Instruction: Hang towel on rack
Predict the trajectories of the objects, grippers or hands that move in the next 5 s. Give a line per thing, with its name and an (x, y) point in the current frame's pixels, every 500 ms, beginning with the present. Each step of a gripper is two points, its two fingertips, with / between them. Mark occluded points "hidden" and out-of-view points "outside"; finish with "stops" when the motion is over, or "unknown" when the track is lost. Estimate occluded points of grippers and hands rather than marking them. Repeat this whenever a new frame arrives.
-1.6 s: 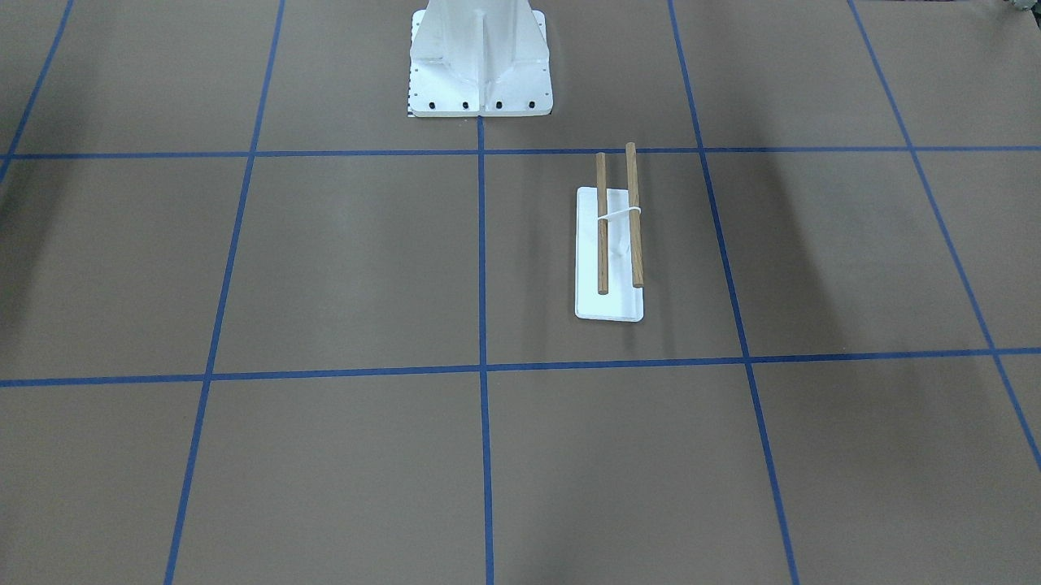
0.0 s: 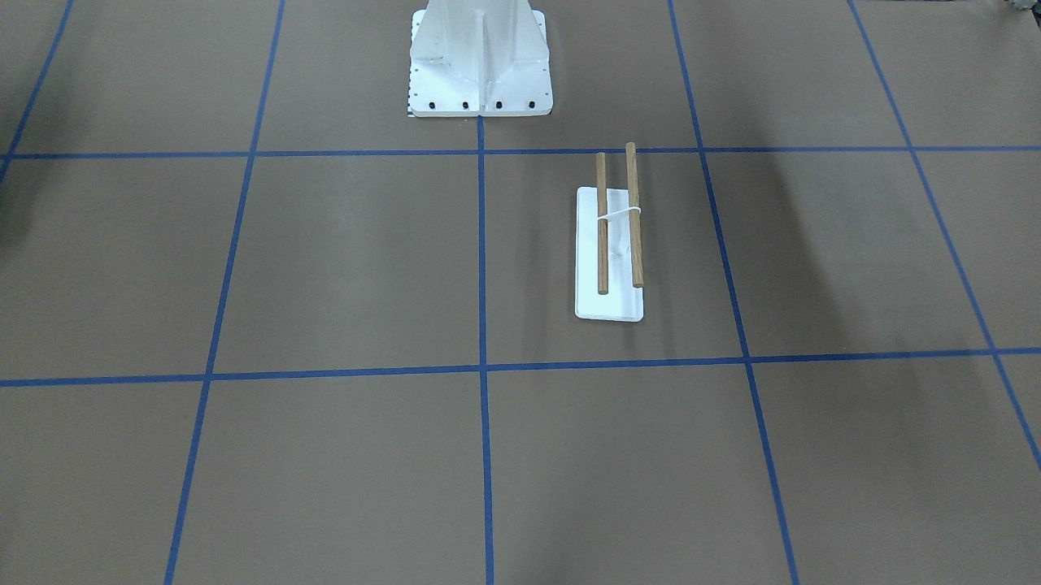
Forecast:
grey towel: hidden hidden hidden hidden (9, 286) (100, 283) (338, 242) (421, 232) (460, 231) (498, 231) (497, 232)
robot's left gripper: outside outside outside outside/(1039, 218) (1019, 259)/(971, 245) (913, 293)/(870, 277) (799, 293)/(753, 271) (649, 270)/(597, 240) (591, 244)/(544, 200) (559, 230)/(519, 173) (565, 236)/(529, 175)
robot's right gripper: outside outside outside outside outside (151, 225)/(150, 225) (329, 186)/(328, 185) (421, 164)/(421, 163) (466, 170)/(466, 170) (487, 172)/(486, 172) (493, 170)/(492, 169)

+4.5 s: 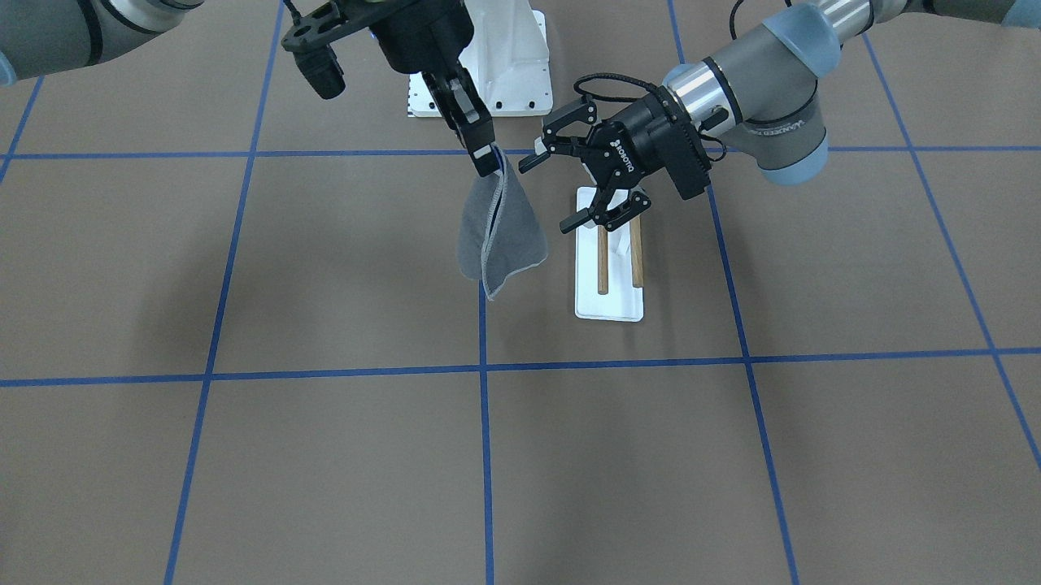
grey towel: (499, 231) (497, 232) (503, 228) (513, 220) (524, 213) (529, 208) (534, 204) (538, 200) (541, 196) (547, 195) (563, 200)
robot's left gripper: (558, 229)/(518, 173) (565, 236)/(530, 176) (573, 240)/(539, 177) (582, 246)/(548, 183) (577, 227)/(548, 163) (573, 218)/(547, 154) (564, 216)/(538, 154) (554, 209)/(544, 186) (555, 210)/(549, 197) (558, 206)/(558, 205) (600, 226)/(600, 225)
robot's right gripper: (487, 172)/(487, 172) (493, 169)/(493, 169) (502, 163)/(502, 163) (522, 151)/(521, 150) (534, 151)/(534, 150) (539, 147)/(538, 146) (549, 139)/(549, 138) (555, 133)/(554, 132) (565, 120)/(565, 119) (563, 121)/(563, 121) (562, 140)/(536, 121)

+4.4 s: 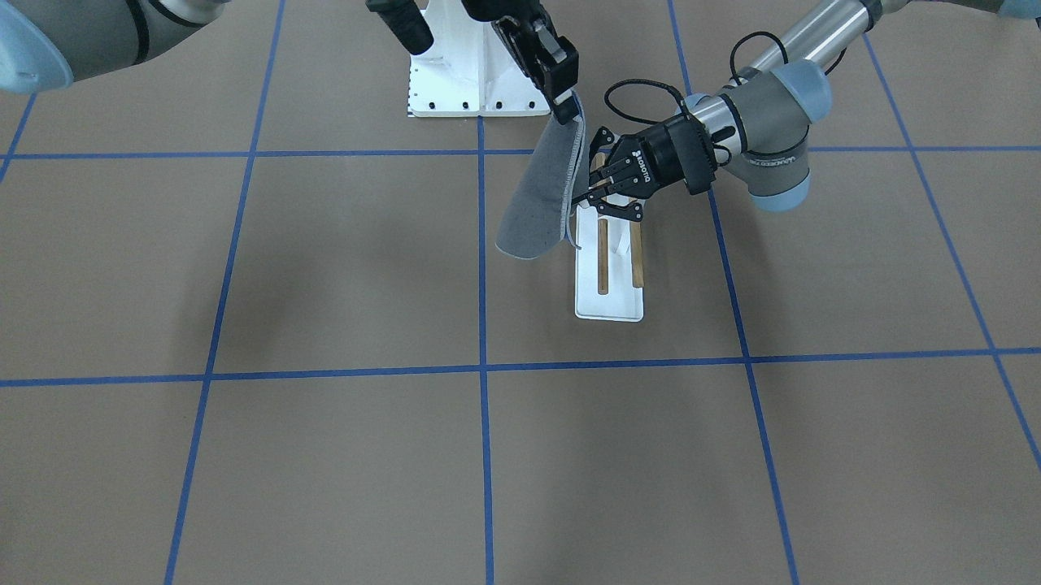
grey towel: (543, 193) (559, 199) (575, 204) (589, 208) (599, 212) (609, 216) (612, 210) (610, 198) (612, 192) (621, 198) (630, 204)
robot's left gripper: (555, 205)/(555, 204) (586, 220)/(585, 219) (610, 216)/(609, 215) (584, 163)/(584, 162) (597, 180)/(597, 179) (635, 211)/(636, 211) (613, 205)/(614, 205) (607, 189)/(607, 188) (625, 182)/(625, 182) (644, 189)/(643, 189) (657, 197)/(656, 197)
robot's right gripper: (565, 120)/(564, 120) (562, 135)/(545, 122) (552, 155)/(509, 122) (519, 184)/(480, 148) (448, 216)/(410, 179) (400, 234)/(362, 197) (388, 239)/(351, 202) (386, 240)/(349, 203) (386, 241)/(348, 205) (361, 253)/(318, 219) (342, 261)/(297, 229)

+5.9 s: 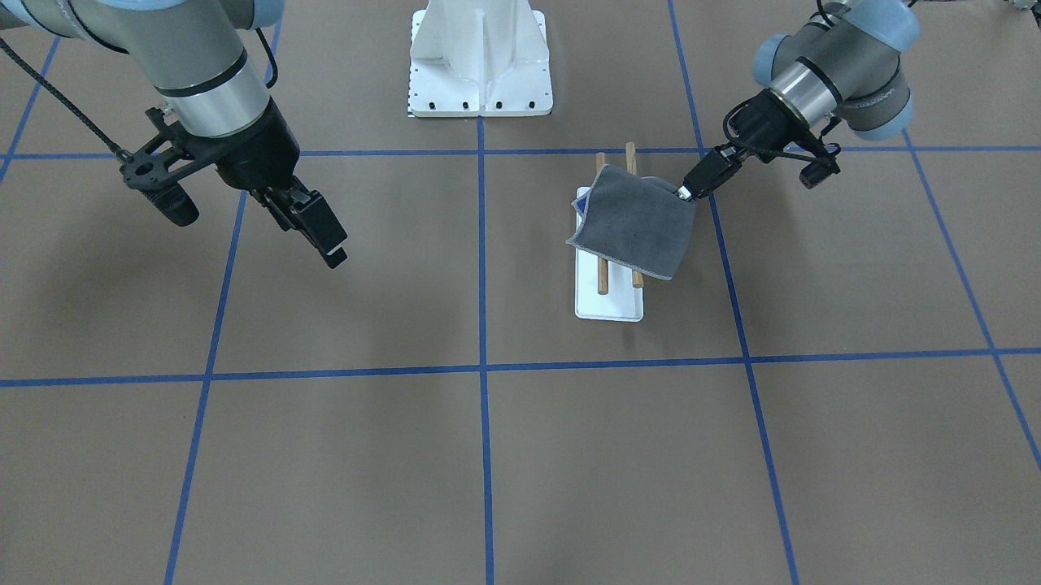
robot's left gripper: (674, 213)/(669, 211) (701, 208)/(692, 206) (747, 223)/(734, 215) (873, 270)/(831, 259) (1020, 284)/(951, 278) outside/(1004, 248) outside/(998, 228) outside stops
robot's right gripper: (337, 263)/(292, 229) (333, 262)/(289, 228) (321, 260)/(277, 227) (232, 274)/(177, 248) (100, 289)/(27, 274) outside outside outside outside outside outside

